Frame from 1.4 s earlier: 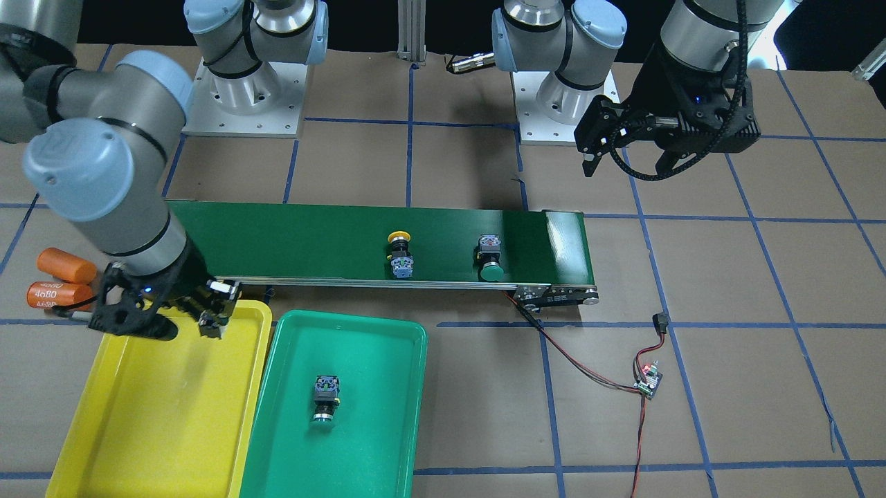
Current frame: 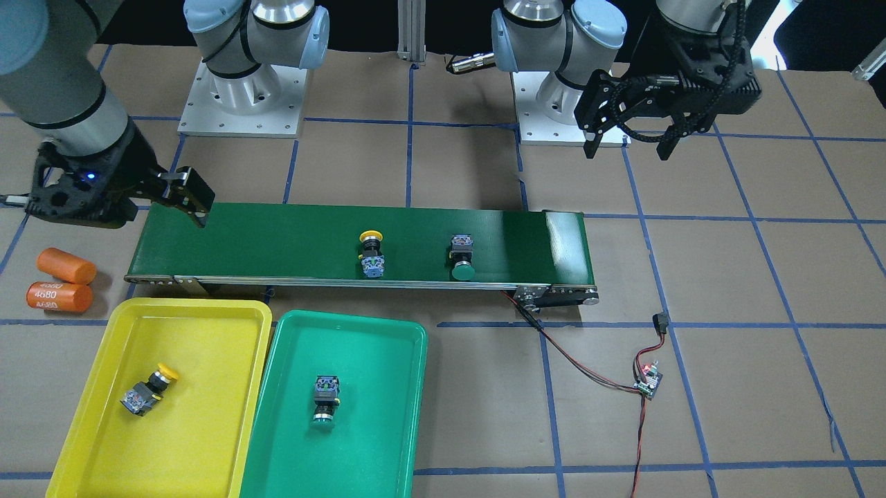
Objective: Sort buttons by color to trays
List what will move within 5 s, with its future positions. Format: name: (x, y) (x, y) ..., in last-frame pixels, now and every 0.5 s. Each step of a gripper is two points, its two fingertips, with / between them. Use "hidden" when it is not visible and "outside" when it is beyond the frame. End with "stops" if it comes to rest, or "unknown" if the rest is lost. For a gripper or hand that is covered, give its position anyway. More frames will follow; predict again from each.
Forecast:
yellow-capped button: (371, 255) (362, 255) (353, 255) (344, 255) (330, 255) (315, 258) (259, 317) (203, 376) (198, 392) stops
green-capped button: (461, 257) (452, 257) (443, 257) (434, 257) (424, 257) (414, 257) (404, 257) (394, 256) (382, 256) (372, 256) (362, 256)
robot's left gripper: (656, 158)/(590, 155) (658, 203)/(592, 202) (652, 209)/(588, 208) (662, 216)/(597, 216) (667, 209)/(600, 209) (667, 195)/(599, 194) (680, 200)/(609, 199) (669, 205)/(602, 205) (664, 185)/(597, 185) (669, 180)/(601, 180) (665, 177)/(596, 176)
robot's right gripper: (199, 222)/(135, 215) (275, 198)/(219, 199) (319, 210)/(266, 211) (351, 242)/(301, 241) (341, 255)/(293, 250) (322, 259)/(299, 256) (285, 282)/(259, 277) (193, 360)/(164, 355) (208, 310)/(143, 299) (270, 238)/(207, 231) (346, 239)/(290, 237)

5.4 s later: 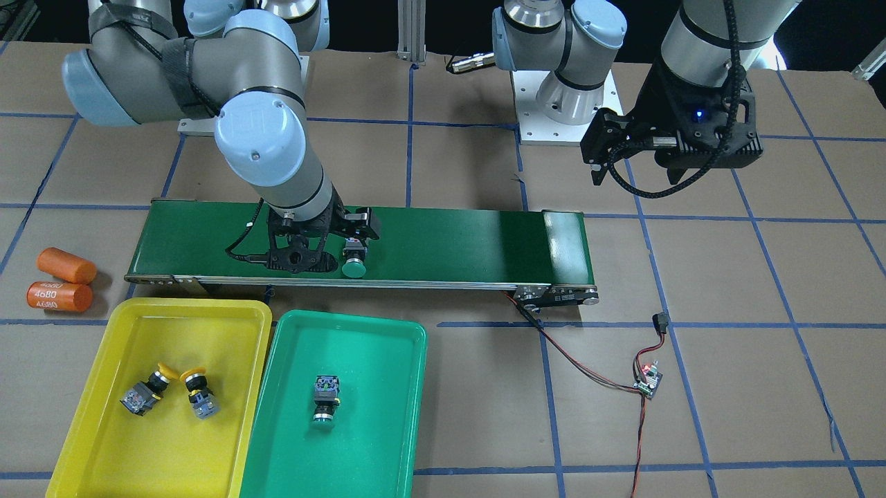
green-capped button: (354, 256) (344, 257) (334, 258) (332, 269) (354, 312) (375, 355) (381, 365) stops
robot's left gripper: (666, 179)/(597, 179) (661, 168)/(592, 167) (638, 160)/(569, 155) (641, 147)/(570, 142) (652, 143)/(580, 139) (652, 147)/(582, 142) (660, 149)/(590, 146) stops
robot's right gripper: (362, 238)/(309, 236) (368, 243)/(318, 237) (349, 242)/(320, 237) (341, 249)/(318, 246) (345, 295)/(320, 294) (357, 306)/(307, 304) (348, 277)/(291, 272) (304, 228)/(247, 217) (263, 170)/(204, 157) (258, 157)/(195, 147) (255, 147)/(192, 137)

